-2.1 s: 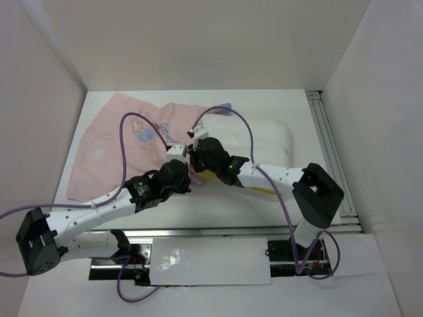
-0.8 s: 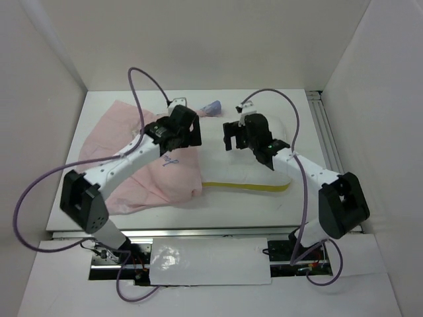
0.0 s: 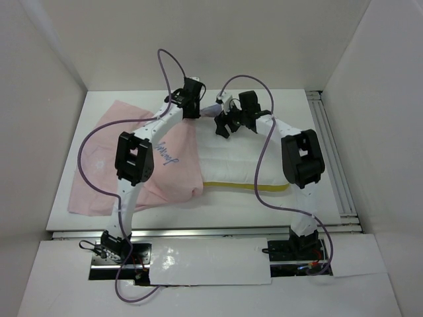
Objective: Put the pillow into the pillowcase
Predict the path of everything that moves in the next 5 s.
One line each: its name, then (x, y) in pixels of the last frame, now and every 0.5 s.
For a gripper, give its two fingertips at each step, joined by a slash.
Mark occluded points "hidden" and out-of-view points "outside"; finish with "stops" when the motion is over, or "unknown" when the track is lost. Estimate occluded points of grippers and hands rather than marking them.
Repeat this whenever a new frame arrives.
white pillow with yellow edge: (241, 152) (239, 156) (231, 152) (222, 155) (224, 158) (227, 162) (227, 162) (227, 162) (225, 161) (192, 156) (184, 163)
pink printed pillowcase: (140, 158) (140, 158) (155, 136) (158, 131) (162, 129) (165, 128) (165, 128) (165, 128) (165, 127) (148, 146) (134, 177)
robot's left gripper: (188, 115)/(194, 115) (197, 113)/(197, 113) (221, 96)/(221, 96) (226, 104)/(226, 104) (217, 107)/(235, 112) (159, 164)/(179, 164) (156, 193)/(176, 192) (162, 177)/(178, 177) (168, 173)/(168, 173) (190, 166)/(190, 166) (204, 173)/(204, 173)
robot's right gripper: (216, 133)/(225, 122) (220, 129)/(220, 129) (211, 121)/(211, 121) (202, 119)/(203, 118) (214, 129)/(232, 121) (202, 182)/(217, 166) (212, 190)/(219, 180) (215, 182)/(216, 181) (214, 181)/(214, 181) (195, 149)/(195, 149) (184, 143)/(184, 143)

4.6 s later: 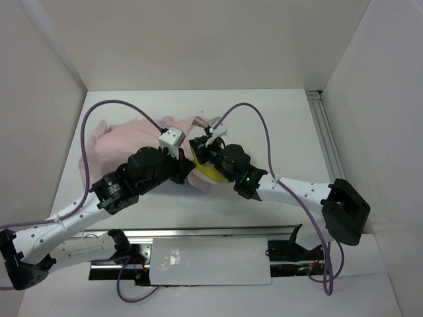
white pillow with yellow edge: (180, 154) (185, 166) (188, 164) (190, 162) (190, 162) (190, 162) (190, 162) (190, 160) (193, 132) (194, 132) (196, 134)
pink printed pillowcase: (142, 153) (131, 186) (132, 186) (133, 186) (133, 186) (133, 186) (134, 184) (143, 174) (172, 120) (175, 121) (177, 124)
robot's left gripper: (196, 165)/(196, 165) (201, 177)/(205, 180) (184, 170)/(205, 176) (162, 145)/(182, 142) (158, 128)/(173, 125) (168, 129)/(168, 129) (174, 116)/(174, 116) (208, 101)/(208, 101) (241, 102)/(241, 102) (239, 108)/(254, 111) (204, 128)/(225, 131)
robot's right gripper: (190, 138)/(190, 138) (186, 153)/(190, 150) (201, 158)/(223, 152) (213, 133)/(235, 130) (210, 131)/(229, 128) (207, 130)/(225, 128) (208, 135)/(208, 135) (202, 128)/(202, 128) (208, 127)/(208, 127) (221, 141)/(237, 141) (219, 160)/(238, 152)

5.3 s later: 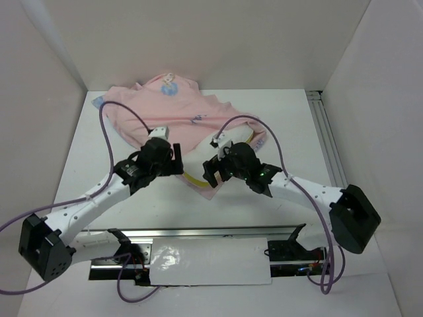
white pillow with yellow edge: (197, 135) (197, 134) (197, 133) (196, 133) (195, 130) (188, 134) (183, 138) stops
pink printed pillowcase: (178, 125) (178, 125) (178, 125) (178, 125) (178, 125) (176, 133) (174, 140) (177, 147) stops
robot's left gripper: (163, 165)/(183, 164) (159, 169)/(176, 168) (165, 167)/(179, 167) (169, 164)/(174, 164) (178, 161)/(178, 161) (198, 163)/(198, 163) (199, 176)/(203, 178) (195, 164)/(216, 173) (205, 154)/(223, 163) (209, 159)/(214, 162) (207, 155)/(207, 155)
robot's right gripper: (204, 175)/(219, 162) (206, 167)/(206, 167) (205, 165)/(205, 165) (205, 164)/(205, 164) (201, 159)/(201, 159) (192, 137)/(192, 137) (187, 155)/(198, 150) (221, 164)/(241, 164) (248, 158)/(268, 163) (246, 162)/(267, 166) (240, 168)/(258, 170)

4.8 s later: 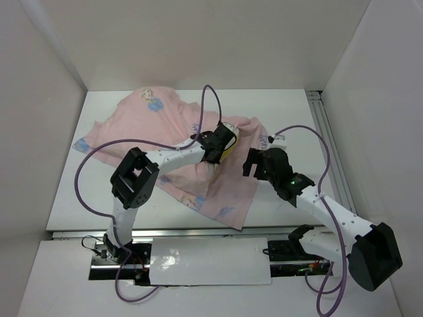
white pillow with yellow edge: (183, 144) (181, 137) (180, 134) (179, 133) (176, 134) (173, 133) (173, 132) (174, 133) (176, 134) (178, 136) (181, 140)
robot's left gripper: (211, 158)/(211, 158) (207, 149)/(207, 149) (206, 147)/(206, 147) (206, 146)/(206, 146) (200, 148)/(200, 148) (198, 146)/(198, 146) (199, 143)/(199, 143) (200, 146)/(200, 146) (199, 146)/(199, 146) (203, 150)/(203, 150) (209, 149)/(209, 149)
robot's right gripper: (245, 165)/(265, 168) (228, 164)/(244, 166) (213, 155)/(225, 156) (207, 156)/(214, 157) (216, 157)/(216, 157) (202, 155)/(210, 157) (200, 149)/(209, 153) (207, 149)/(207, 149) (231, 156)/(231, 156) (249, 149)/(249, 149) (251, 126)/(251, 126)

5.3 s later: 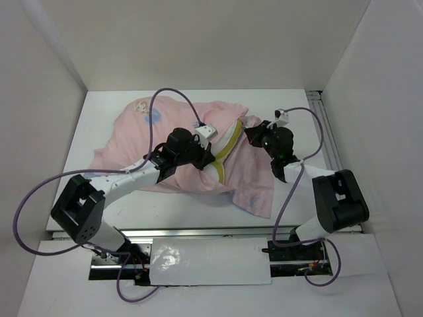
white pillow with yellow edge: (182, 143) (182, 142) (183, 142) (181, 147) (180, 149) (180, 149) (182, 147) (186, 142) (185, 145) (183, 151) (183, 153)
pink printed pillowcase: (185, 151) (186, 150) (186, 148) (185, 154) (184, 157) (185, 157) (186, 154) (188, 147) (185, 151) (185, 159) (186, 161)
robot's left gripper: (214, 159)/(214, 159) (220, 160)/(220, 160) (228, 148)/(228, 148) (214, 157)/(230, 166) (206, 171)/(221, 180) (209, 175)/(222, 182) (214, 168)/(226, 173) (224, 152)/(234, 153) (218, 151)/(218, 151) (214, 153)/(225, 159) (232, 161)/(244, 168)
robot's right gripper: (247, 128)/(247, 128) (245, 121)/(245, 121) (243, 122)/(243, 122) (246, 128)/(258, 130) (245, 168)/(258, 169) (235, 174)/(244, 174) (236, 170)/(236, 170) (247, 157)/(247, 157) (247, 144)/(259, 145) (247, 152)/(256, 152) (247, 174)/(257, 174)

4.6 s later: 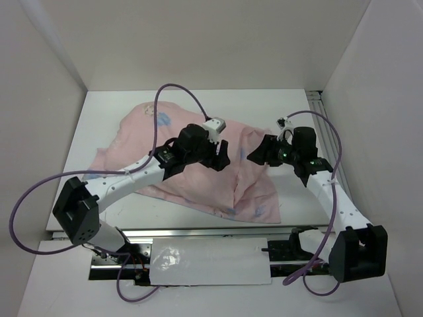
white pillow with yellow edge: (183, 153) (183, 153) (181, 149) (173, 136) (169, 126) (170, 125) (170, 125) (178, 120) (185, 116) stops
pink printed pillowcase: (186, 161) (186, 161) (184, 158) (176, 142) (172, 132) (172, 131) (172, 131) (179, 127) (185, 123) stops
robot's left gripper: (217, 154)/(230, 162) (235, 167)/(236, 167) (231, 162)/(231, 162) (218, 158)/(218, 158) (144, 166)/(165, 161) (112, 174)/(127, 158) (102, 172)/(115, 156) (126, 159)/(140, 147) (128, 158)/(143, 146) (102, 156)/(117, 141) (104, 181)/(118, 166)
robot's right gripper: (248, 156)/(257, 157) (245, 180)/(254, 178) (233, 182)/(233, 182) (224, 161)/(224, 161) (228, 125)/(242, 127) (250, 125)/(267, 130) (259, 142)/(276, 149) (250, 141)/(264, 145) (262, 141)/(276, 146) (271, 130)/(289, 135) (269, 131)/(288, 136)

